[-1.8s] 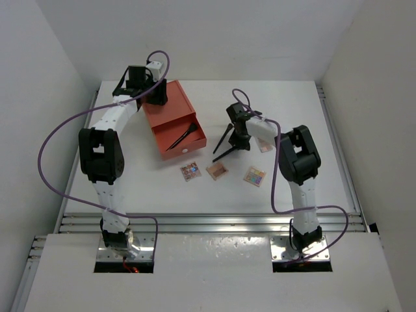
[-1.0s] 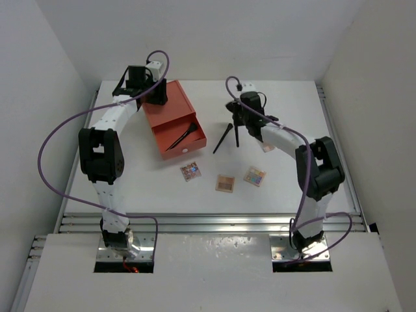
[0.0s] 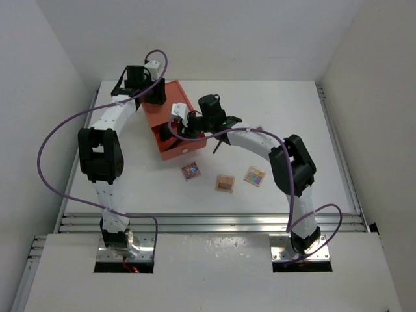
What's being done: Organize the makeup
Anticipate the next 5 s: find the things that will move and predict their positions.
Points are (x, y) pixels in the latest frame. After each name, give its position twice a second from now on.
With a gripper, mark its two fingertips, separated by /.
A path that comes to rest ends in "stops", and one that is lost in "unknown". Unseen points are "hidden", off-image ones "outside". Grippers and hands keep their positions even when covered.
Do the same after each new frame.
black fan makeup brush: (177, 135) (175, 144) (175, 144) (175, 144) (175, 144) (175, 144) (175, 144) (175, 144) (175, 144) (174, 143) hidden
slim black makeup brush: (223, 138) (223, 138) (223, 138) (223, 139) (227, 141) (214, 132) (181, 115) (179, 135) (178, 141) (177, 140) hidden
red drawer: (179, 136) (179, 136) (179, 136) (179, 136) (179, 136) (179, 136) (179, 136) (179, 136) (179, 136) (178, 135) (171, 120)
robot's right gripper: (176, 136)/(177, 128) (193, 104)/(207, 98) (221, 121)/(236, 124) (221, 133)/(232, 135) (227, 140)/(229, 141) (233, 129)/(234, 129) (180, 120)/(181, 119) (180, 138)/(182, 129) (191, 123)/(193, 120) (191, 148)/(191, 148) (178, 126)/(178, 126)

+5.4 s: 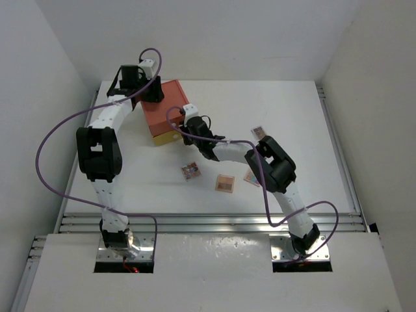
yellow drawer: (171, 127) (171, 126) (171, 125) (172, 125) (177, 131) (183, 141) (185, 144) stops
robot's right gripper: (182, 133)/(186, 132) (175, 134)/(185, 132) (171, 133)/(182, 131) (175, 133)/(178, 133) (181, 141)/(184, 140) (190, 158)/(193, 157) (184, 164)/(197, 158) (209, 146)/(230, 134) (238, 167)/(256, 156) (252, 188)/(261, 172) (254, 185)/(262, 168)

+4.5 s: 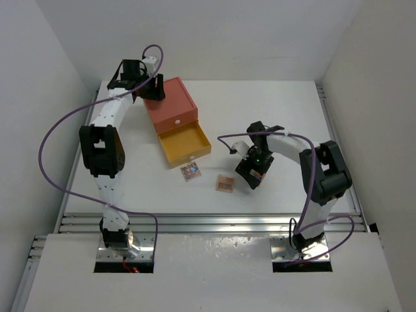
colorful square eyeshadow palette: (255, 176) (255, 176) (255, 176) (249, 163) hidden (193, 143) stops
robot's left gripper: (153, 94)/(164, 96) (153, 94)/(165, 96) (153, 94)/(165, 96) (155, 93)/(166, 96) (157, 92)/(169, 94) (158, 91)/(170, 94) (159, 91)/(170, 94) (159, 91)/(171, 94) (163, 90)/(176, 94) stops
robot's right gripper: (252, 188)/(262, 172) (255, 185)/(262, 168) (255, 183)/(261, 171) (217, 136)/(230, 128) (185, 142)/(199, 135) (190, 149)/(203, 143) (184, 144)/(201, 137) (210, 138)/(234, 138) (223, 175)/(245, 177) (217, 184)/(238, 185) (219, 185)/(233, 185)

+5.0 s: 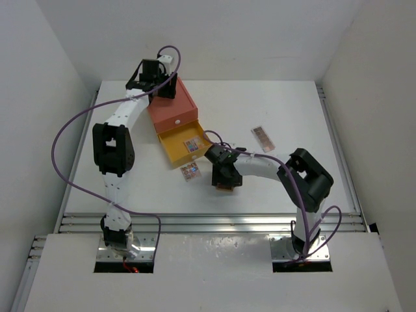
brown square eyeshadow palette: (225, 183) (221, 166) hidden (192, 144) (192, 146) (192, 146) (192, 146) (192, 146) hidden hidden (192, 146)
clear palette with round pans: (190, 171) (190, 171) (190, 171) (190, 171) (190, 171) (190, 171) (190, 171) (190, 171) (188, 171) (177, 158) hidden
robot's right gripper: (219, 185)/(233, 185) (220, 178)/(234, 174) (177, 134)/(189, 125) (187, 150)/(198, 142) (184, 145)/(198, 134) (182, 174)/(199, 159) (187, 181)/(205, 168) (186, 178)/(197, 170) (191, 188)/(201, 178) (171, 154)/(183, 144) (174, 146)/(185, 138)

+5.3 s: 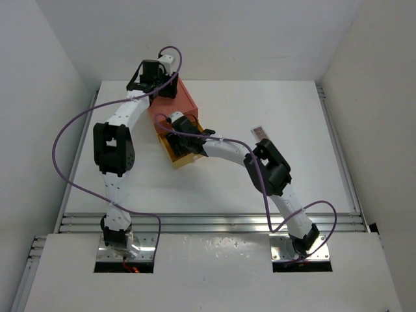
long rectangular eyeshadow palette: (263, 139) (263, 139) (263, 139) (263, 139) (264, 139) (235, 128) (199, 133) (186, 138) (184, 141) (183, 141) (180, 139)
robot's right gripper: (176, 150)/(188, 143) (174, 149)/(189, 139) (224, 112)/(243, 106) (255, 146)/(273, 140) (262, 142)/(272, 139) (245, 137)/(250, 130) (194, 133)/(191, 122) (193, 141)/(190, 131) (186, 142)/(184, 125) (195, 134)/(196, 134) (194, 161)/(194, 161)

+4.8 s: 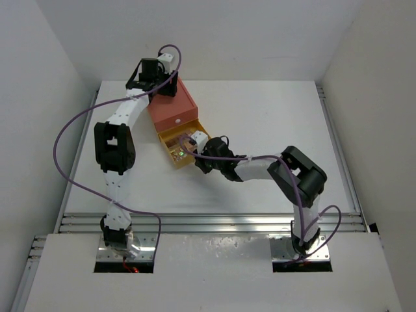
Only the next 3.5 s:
yellow drawer: (187, 143) (180, 131) (176, 124) stops
clear palette with round pans: (179, 153) (174, 143) hidden hidden hidden hidden hidden hidden
robot's left gripper: (163, 88)/(176, 91) (163, 87)/(176, 91) (163, 87)/(176, 91) (163, 87)/(176, 90) (159, 87)/(174, 91) (106, 86)/(129, 89) (97, 143)/(118, 142) (98, 141)/(119, 139)
robot's right gripper: (196, 163)/(196, 163) (183, 143)/(183, 143) (179, 133)/(179, 132) (196, 139)/(196, 139) (247, 132)/(249, 132) (273, 157)/(297, 154) (274, 152)/(297, 153) (274, 145)/(297, 147)

